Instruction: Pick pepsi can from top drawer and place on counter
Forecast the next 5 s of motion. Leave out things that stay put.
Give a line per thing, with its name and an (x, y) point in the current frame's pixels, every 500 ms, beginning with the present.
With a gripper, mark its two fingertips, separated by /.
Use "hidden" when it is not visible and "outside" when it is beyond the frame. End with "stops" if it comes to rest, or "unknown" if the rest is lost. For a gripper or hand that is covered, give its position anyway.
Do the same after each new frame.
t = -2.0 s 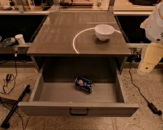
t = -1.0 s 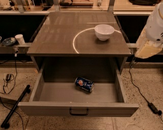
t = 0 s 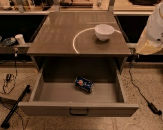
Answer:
robot gripper with yellow fingers: (138, 52)/(137, 49) (138, 63)/(138, 39) (142, 73)/(142, 25) (143, 72)/(142, 25) (145, 71)/(143, 25) (144, 70)/(141, 24) (138, 71)/(134, 23) (130, 72)/(124, 23) (125, 74)/(118, 24) (120, 75)/(113, 24) (111, 77)/(104, 23)

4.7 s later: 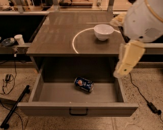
robot gripper with yellow fingers: (118, 75)/(111, 23) (110, 76)/(103, 22) (106, 74)/(100, 20) (101, 71)/(95, 20) (99, 72)/(93, 22) (99, 78)/(95, 30) (98, 86)/(95, 41) (98, 90)/(96, 47) (97, 93)/(96, 51) (96, 96)/(96, 54) (96, 98)/(96, 57)

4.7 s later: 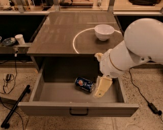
robot gripper with yellow fingers: (96, 97)/(96, 56) (95, 98)/(95, 58) (95, 97)/(95, 58) (94, 94)/(94, 57) (92, 91)/(93, 57) (91, 87)/(92, 54) (90, 89)/(91, 57) (89, 93)/(91, 61) (88, 91)/(90, 62) (87, 87)/(88, 59) (87, 87)/(88, 60)

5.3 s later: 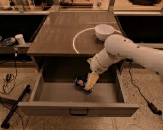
robot gripper with yellow fingers: (87, 89)/(88, 61) (87, 91)/(88, 63) (86, 94)/(87, 66) (85, 97)/(86, 71) (84, 99)/(86, 73) (84, 99)/(85, 73) (83, 98)/(85, 73) (83, 95)/(84, 70) (83, 94)/(83, 69) (82, 91)/(82, 73) (81, 87)/(81, 77)

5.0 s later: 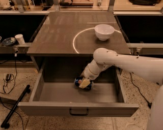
blue pepsi can: (84, 84) (84, 83) (84, 83) (83, 81) (83, 80) (84, 80) (84, 81) (84, 79) (84, 75) (84, 72) (83, 69)
robot gripper with yellow fingers: (81, 87)/(81, 77) (81, 87)/(81, 77) (81, 87)/(81, 77) (81, 86)/(81, 75) (81, 85)/(80, 74) (81, 86)/(81, 75) (81, 87)/(81, 75) (81, 84)/(81, 72) (81, 81)/(80, 69) (81, 78)/(80, 65) (81, 75)/(79, 62)

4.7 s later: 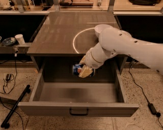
blue pepsi can: (84, 70) (83, 68) (83, 66) (82, 62) (81, 57) (79, 52) (78, 47) (78, 43) (78, 41) (78, 42) (78, 43)
robot gripper with yellow fingers: (81, 77)/(80, 64) (81, 74)/(79, 62) (80, 72)/(79, 59) (80, 68)/(78, 55) (79, 63)/(76, 50) (78, 58)/(75, 45) (77, 53)/(74, 40) (77, 49)/(74, 37) (77, 47)/(74, 35) (77, 48)/(74, 36) (77, 48)/(75, 37)

